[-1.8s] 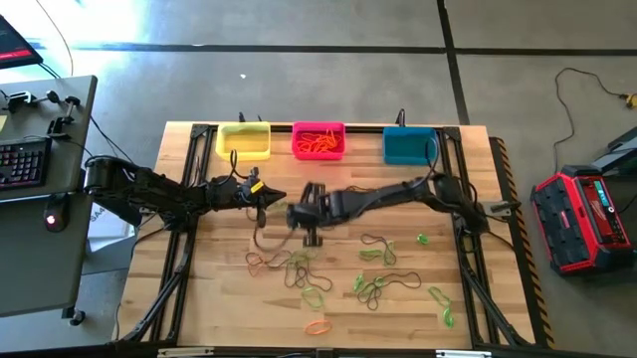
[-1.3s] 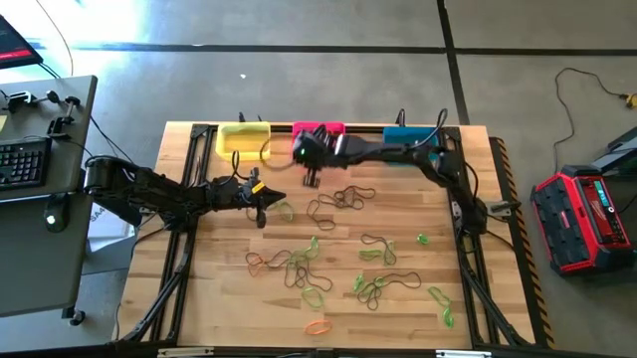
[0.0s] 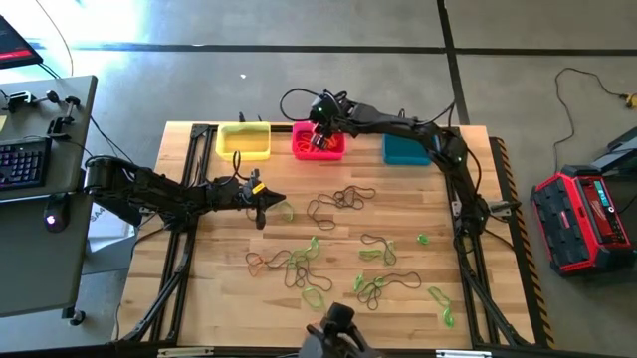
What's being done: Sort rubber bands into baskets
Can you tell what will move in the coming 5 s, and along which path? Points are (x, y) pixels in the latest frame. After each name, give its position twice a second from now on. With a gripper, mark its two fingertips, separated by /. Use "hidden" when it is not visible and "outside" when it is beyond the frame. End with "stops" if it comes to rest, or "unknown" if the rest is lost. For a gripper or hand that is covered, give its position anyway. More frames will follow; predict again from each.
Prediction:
orange rubber band: (257, 266) (257, 266) (257, 266) (257, 266) (257, 266) (257, 266) (257, 266) (257, 266) (257, 265) (258, 261) (270, 228)
robot's left gripper: (286, 198)/(286, 198) (286, 197)/(286, 197) (286, 197)/(286, 197) (286, 198)/(286, 198) (291, 206)/(291, 206) (287, 220)/(288, 221) (270, 239)/(270, 244) (263, 252)/(262, 257) (263, 253)/(263, 257) (265, 251)/(265, 251) (267, 243)/(267, 243)
robot's right gripper: (320, 127)/(323, 121) (307, 137)/(307, 136) (294, 152)/(294, 152) (318, 161)/(318, 161) (322, 183)/(322, 183) (328, 191)/(328, 191) (331, 196)/(331, 196) stops

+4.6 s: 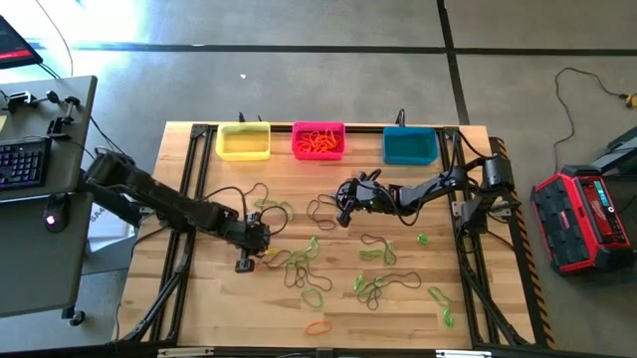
orange rubber band: (258, 260) (273, 220) (289, 181) (304, 148) (316, 142) stops
robot's left gripper: (265, 251)/(265, 251) (270, 240)/(270, 240) (293, 192)/(293, 192) (306, 150)/(306, 150) (315, 134)/(315, 135) (312, 134)/(313, 135) (305, 143)/(305, 143) (299, 184)/(299, 184) (297, 204)/(297, 204) (297, 203)/(297, 203) (296, 195)/(296, 195)
robot's right gripper: (331, 196)/(331, 196) (331, 196)/(331, 196) (331, 196)/(331, 196) (332, 194)/(332, 194) (333, 195)/(333, 195) (333, 196)/(333, 196) (333, 197)/(333, 197) (327, 225)/(327, 223) (332, 274)/(331, 268) (334, 308)/(334, 302) (329, 313)/(329, 304)

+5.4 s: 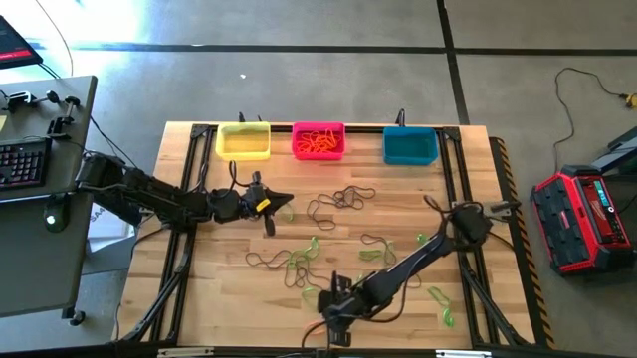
orange rubber band: (317, 327) hidden hidden hidden (297, 231) hidden (323, 141) stops
robot's left gripper: (294, 197)/(294, 197) (293, 195)/(293, 195) (293, 198)/(293, 198) (293, 199)/(293, 199) (292, 185)/(292, 185) (292, 181)/(292, 181) (292, 182)/(292, 182) (293, 184)/(293, 184) (293, 184)/(293, 184) (293, 184)/(293, 184) (284, 195)/(285, 197)
robot's right gripper: (327, 321)/(328, 313) (327, 321)/(327, 316) (324, 302)/(324, 302) (317, 251)/(317, 251) (317, 217)/(317, 217) (321, 167)/(321, 167) (328, 139)/(328, 139) (332, 141)/(335, 138) (334, 145)/(334, 145) (336, 154)/(336, 154) (341, 184)/(341, 183)

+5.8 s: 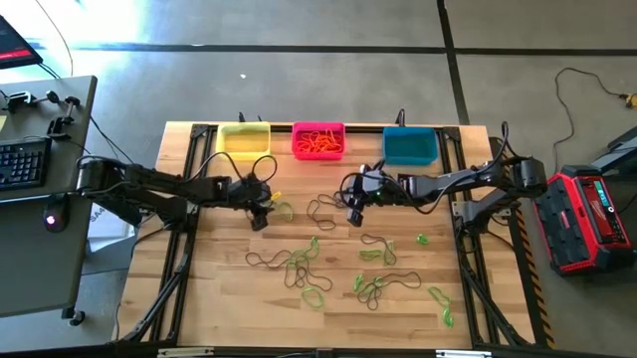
robot's left gripper: (271, 198)/(274, 209) (272, 199)/(274, 210) (272, 202)/(272, 207) (276, 183)/(276, 183) (257, 141)/(257, 141) (249, 141)/(249, 141) (253, 139)/(255, 140) (254, 125)/(260, 131) (283, 168)/(283, 175) (289, 193)/(287, 203) (287, 199)/(286, 205)

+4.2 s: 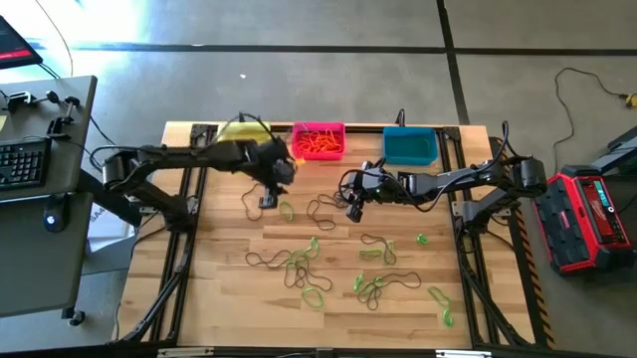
green rubber band: (286, 211) (286, 211) (286, 211) hidden hidden hidden hidden hidden hidden (256, 141) (256, 141)
robot's left gripper: (288, 184)/(287, 191) (288, 197)/(287, 205) (287, 200)/(286, 203) (283, 183)/(283, 183) (254, 134)/(254, 134) (249, 137)/(249, 137) (250, 130)/(255, 134) (263, 125)/(268, 131) (289, 133)/(293, 140) (314, 151)/(317, 159) (317, 177)/(318, 185)
robot's right gripper: (338, 194)/(341, 187) (338, 194)/(341, 187) (339, 194)/(341, 187) (339, 194)/(341, 187) (339, 194)/(341, 187) (339, 194)/(341, 187) (340, 191)/(343, 185) (340, 193)/(343, 187) (348, 204)/(351, 198) (394, 231)/(398, 224) (423, 238)/(427, 231)

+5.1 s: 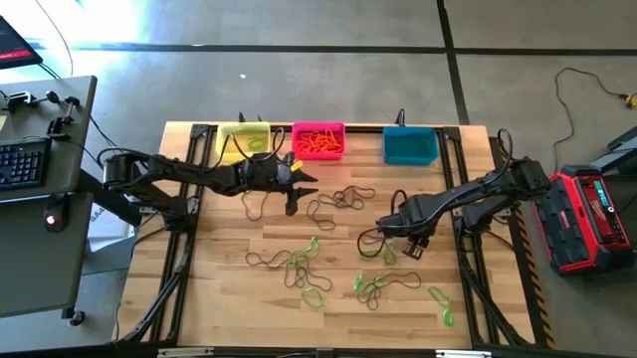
green rubber band: hidden hidden hidden hidden (331, 198) (328, 201) (324, 206) (323, 205) (301, 175) (271, 145) hidden
robot's left gripper: (318, 181)/(319, 189) (317, 183)/(318, 191) (317, 184)/(317, 192) (317, 192)/(317, 200) (321, 195)/(321, 205) (323, 191)/(324, 205) (325, 202)/(324, 213) (324, 205)/(324, 206) (303, 169)/(303, 169) (255, 137)/(255, 137) (250, 139)/(254, 141)
robot's right gripper: (423, 239)/(427, 232) (424, 240)/(427, 233) (416, 235)/(416, 235) (360, 203)/(360, 203) (336, 197)/(336, 197) (329, 201)/(329, 201) (327, 205)/(327, 205) (326, 207)/(328, 204) (328, 204)/(333, 194) stops

